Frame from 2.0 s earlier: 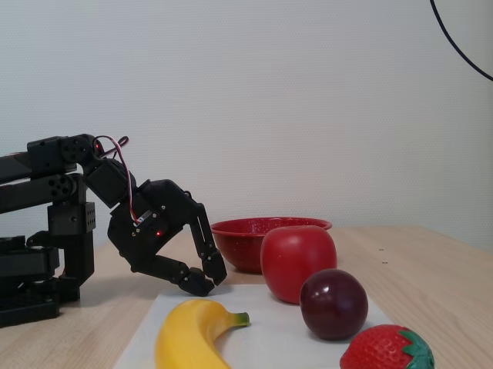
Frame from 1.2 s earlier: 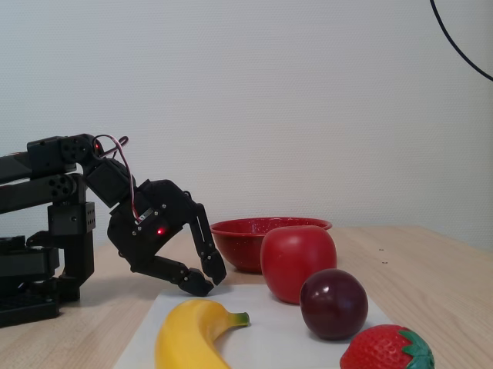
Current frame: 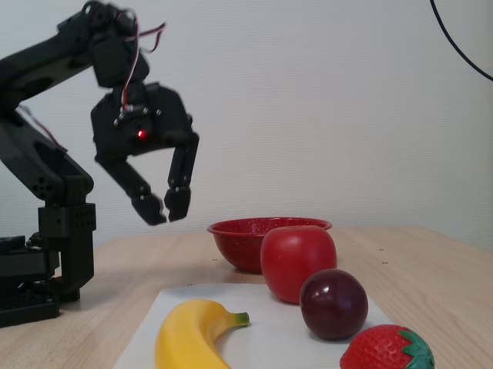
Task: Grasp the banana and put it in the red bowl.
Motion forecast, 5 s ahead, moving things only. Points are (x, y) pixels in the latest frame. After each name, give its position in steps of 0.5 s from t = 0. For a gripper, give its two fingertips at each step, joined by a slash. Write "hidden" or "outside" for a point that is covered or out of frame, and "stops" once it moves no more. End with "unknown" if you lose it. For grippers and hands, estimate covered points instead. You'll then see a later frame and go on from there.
yellow banana: (194, 343) (194, 343) (194, 343) (194, 343) (194, 343) (194, 343) (194, 343) (192, 342) (179, 338) (177, 319) (216, 243)
black robot gripper: (160, 223)/(175, 220) (181, 194)/(196, 191) (163, 224)/(183, 223) (137, 260)/(191, 259) (111, 296)/(199, 295) (99, 307)/(223, 307) (110, 340)/(236, 342) (118, 365)/(240, 367) (121, 355)/(221, 360) (130, 334)/(210, 340) (166, 271)/(237, 266)

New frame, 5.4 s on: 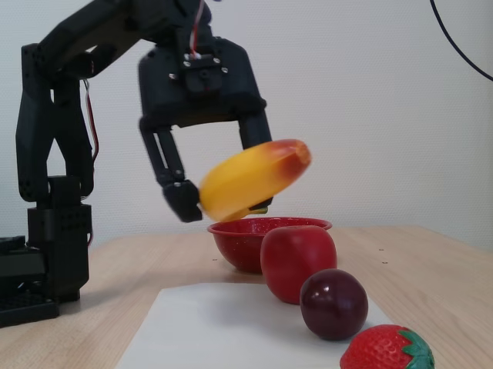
yellow banana: (248, 181) (287, 147) (277, 141) (254, 164) (255, 188) (281, 207) (282, 218) (278, 222) stops
black robot gripper: (195, 220)/(259, 208) (240, 186)/(284, 169) (238, 174)/(274, 154) (215, 189)/(250, 172) (217, 211)/(250, 195) (246, 230)/(276, 211) (247, 225)/(274, 206) (234, 196)/(253, 184) (220, 164)/(231, 158) (200, 168)/(211, 161) (230, 226)/(241, 216)

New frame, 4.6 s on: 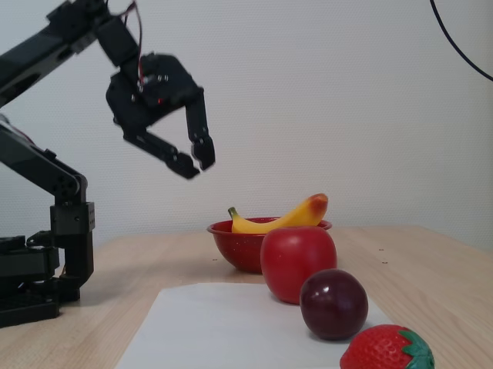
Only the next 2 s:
black robot gripper: (194, 177)/(206, 169) (240, 238)/(250, 228) (260, 238)/(267, 227) (222, 281)/(231, 272) (210, 291)/(220, 282)

